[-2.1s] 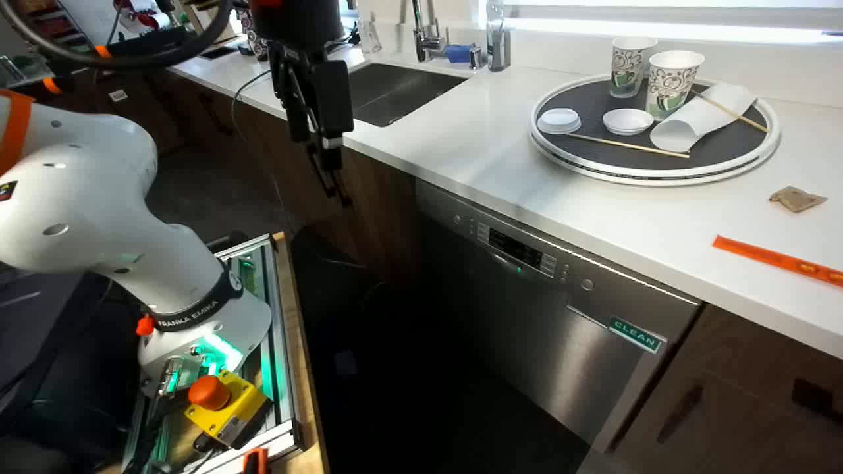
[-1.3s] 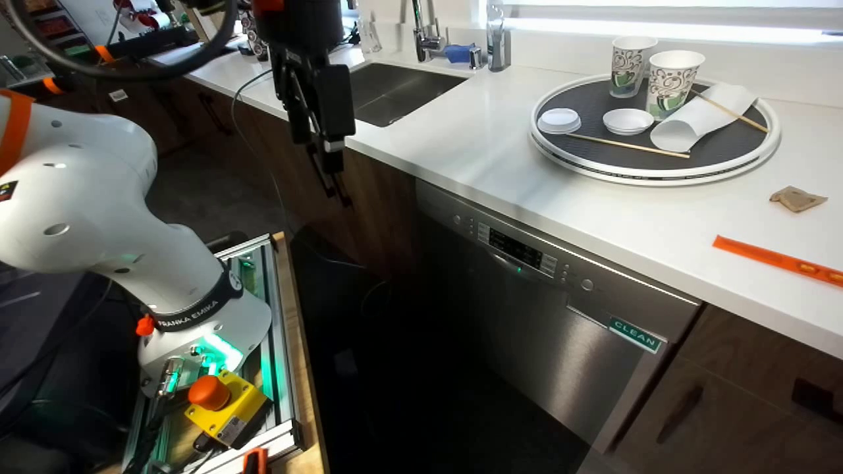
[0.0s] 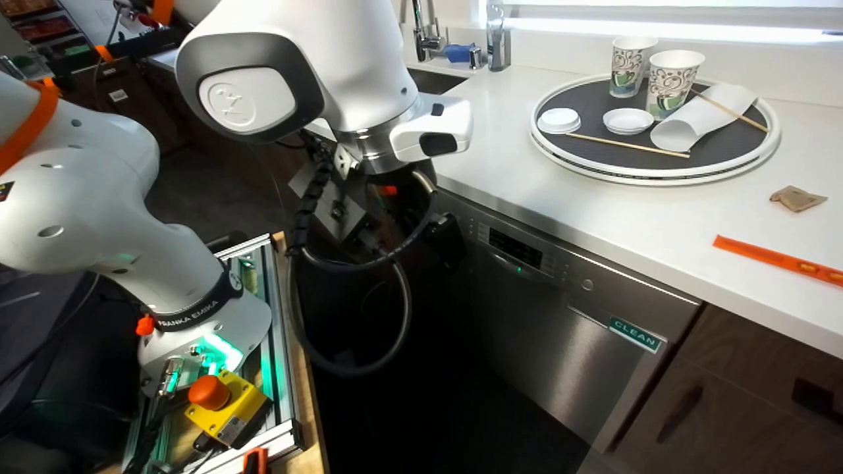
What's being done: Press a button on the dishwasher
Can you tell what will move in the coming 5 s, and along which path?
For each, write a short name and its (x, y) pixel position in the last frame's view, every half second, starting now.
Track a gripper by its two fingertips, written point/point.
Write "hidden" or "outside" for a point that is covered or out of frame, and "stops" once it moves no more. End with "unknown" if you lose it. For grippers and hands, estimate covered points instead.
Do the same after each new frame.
gripper: (452, 271)/(415, 240) (470, 278)/(431, 248) (503, 319)/(462, 289) (503, 331)/(464, 299) (510, 330)/(470, 298) (512, 323)/(476, 290) (541, 333)/(506, 296) (552, 386)/(517, 343) (556, 381)/(521, 339) (569, 369)/(531, 330) (579, 365)/(541, 328)

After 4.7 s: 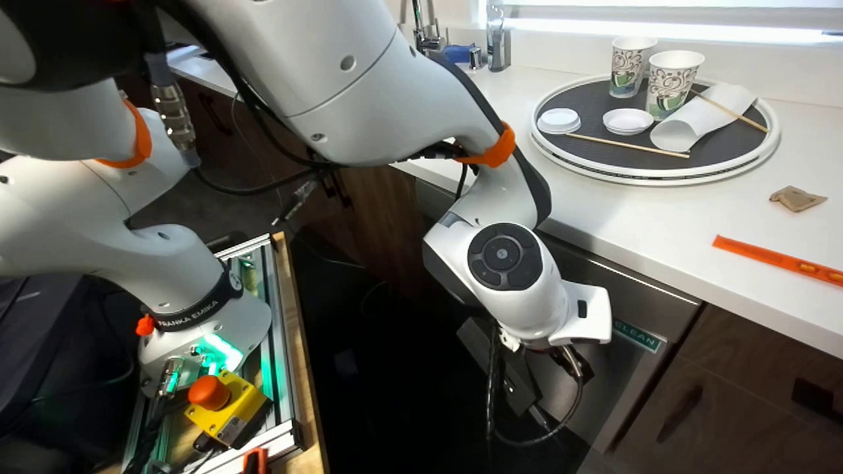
gripper: (573, 369)/(535, 330) (580, 358)/(547, 327) (579, 340)/(568, 331) (584, 334)/(584, 334) (592, 331)/(592, 331) (597, 324)/(597, 324) (602, 328)/(602, 328) (611, 332)/(610, 332) (622, 336)/(621, 335) (626, 340)/(625, 340) (633, 348)/(632, 348)

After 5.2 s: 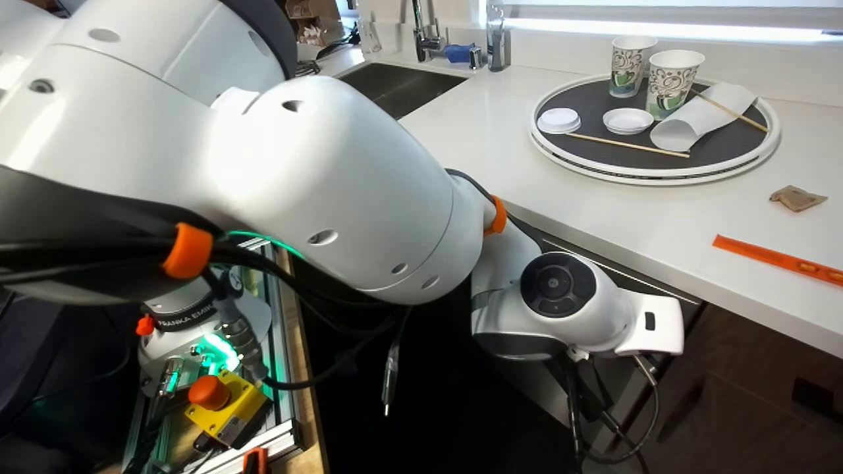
gripper: (633, 350)/(633, 349) (616, 345)/(616, 345) (617, 337)/(617, 337) (621, 338)/(620, 338) (633, 345)/(632, 345) (637, 353)/(636, 353) (633, 344)/(633, 344) (625, 349)/(625, 348) (624, 338)/(624, 338) (625, 338)/(625, 338) (636, 342)/(636, 342)

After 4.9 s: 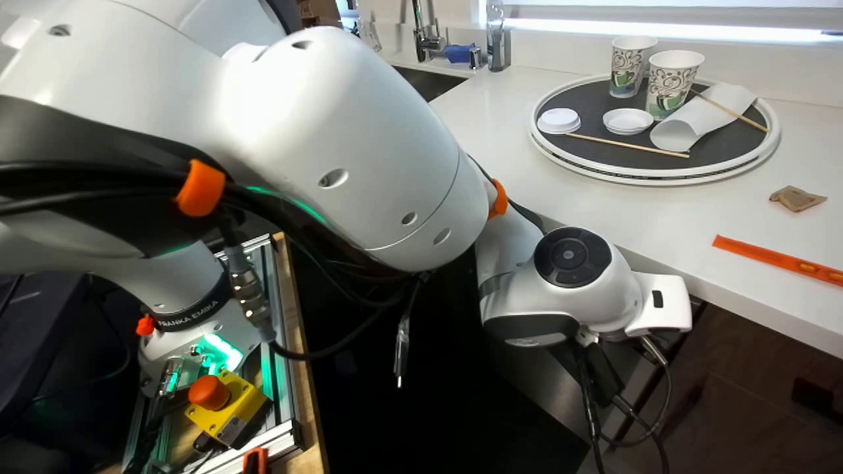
gripper: (634, 341)/(633, 341) (638, 347)/(637, 347) (639, 358)/(639, 358) (636, 355)/(635, 355) (625, 347)/(625, 346) (624, 338)/(624, 338) (630, 341)/(630, 341) (640, 345)/(640, 345) (654, 352)/(654, 351) (654, 359)/(654, 359) (641, 376)/(634, 369)

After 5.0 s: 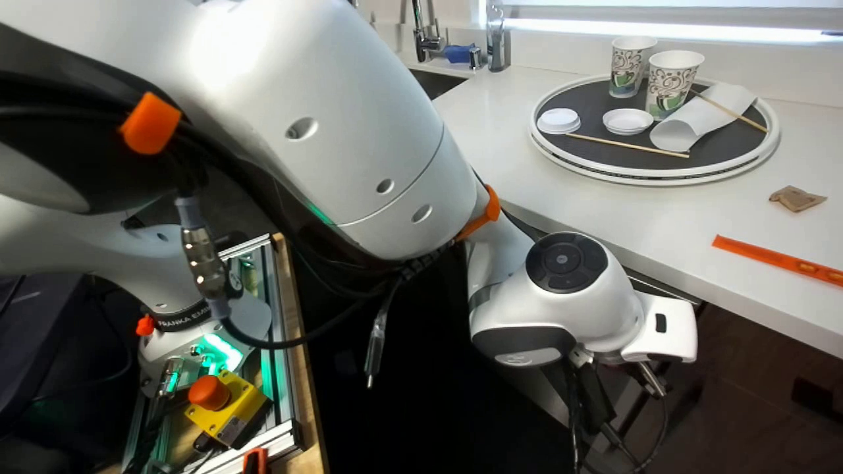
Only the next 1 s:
gripper: (641, 376)/(634, 369) (624, 380)/(593, 348) (601, 380)/(561, 337)

